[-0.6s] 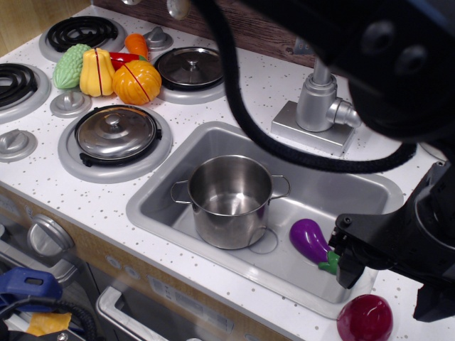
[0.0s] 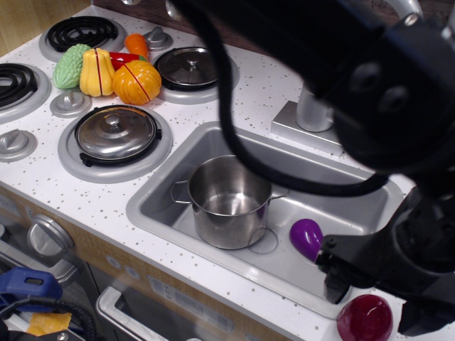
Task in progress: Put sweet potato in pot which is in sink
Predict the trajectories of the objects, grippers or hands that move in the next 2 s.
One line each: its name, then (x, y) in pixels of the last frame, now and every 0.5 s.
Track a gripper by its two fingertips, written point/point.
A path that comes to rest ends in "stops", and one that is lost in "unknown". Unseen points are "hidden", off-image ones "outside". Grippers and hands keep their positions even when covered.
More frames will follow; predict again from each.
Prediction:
dark red toy sweet potato: (365, 320) (357, 322) (351, 325) (321, 278) (260, 191)
black robot gripper: (333, 300)/(407, 332) (320, 312)/(392, 340) (320, 318)/(384, 340) (294, 266)/(351, 296) (243, 179)/(283, 210)

